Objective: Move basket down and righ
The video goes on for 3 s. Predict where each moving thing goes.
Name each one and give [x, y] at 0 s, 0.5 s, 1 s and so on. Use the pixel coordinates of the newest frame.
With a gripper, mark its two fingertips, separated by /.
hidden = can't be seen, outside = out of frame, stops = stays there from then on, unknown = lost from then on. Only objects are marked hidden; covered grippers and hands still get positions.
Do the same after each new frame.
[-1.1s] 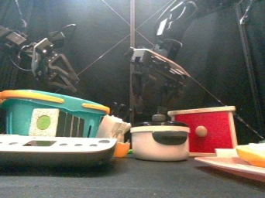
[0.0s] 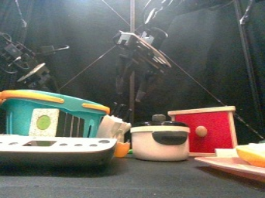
left gripper: [63, 107]/[49, 112] [58, 116]/[43, 121] [55, 118]/[40, 122] [52, 120]/[42, 123] [50, 123]/[45, 125] [49, 124]/[44, 126] [45, 126]/[40, 128]
right gripper: [119, 93]/[138, 101] [123, 100]/[142, 106] [127, 105]/[145, 109] [130, 109]/[148, 112] [132, 110]/[150, 113] [134, 113]/[153, 115] [135, 114]/[153, 116]

